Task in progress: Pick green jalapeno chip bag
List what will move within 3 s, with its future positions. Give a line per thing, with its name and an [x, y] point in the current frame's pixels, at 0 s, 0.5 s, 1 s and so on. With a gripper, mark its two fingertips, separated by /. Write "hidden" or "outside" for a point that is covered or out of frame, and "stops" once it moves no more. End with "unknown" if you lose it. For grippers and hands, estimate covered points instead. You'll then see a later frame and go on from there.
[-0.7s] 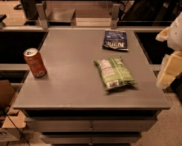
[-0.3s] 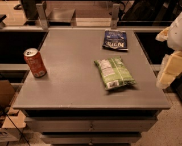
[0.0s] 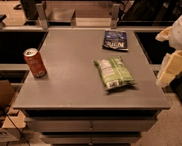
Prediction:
white robot gripper with yellow fingers: [156, 38]/[159, 85] [143, 43]/[146, 83] [131, 48]/[133, 84] [119, 52]/[120, 86] [114, 56]/[114, 86] [112, 60]/[111, 83] [111, 63]/[109, 81]

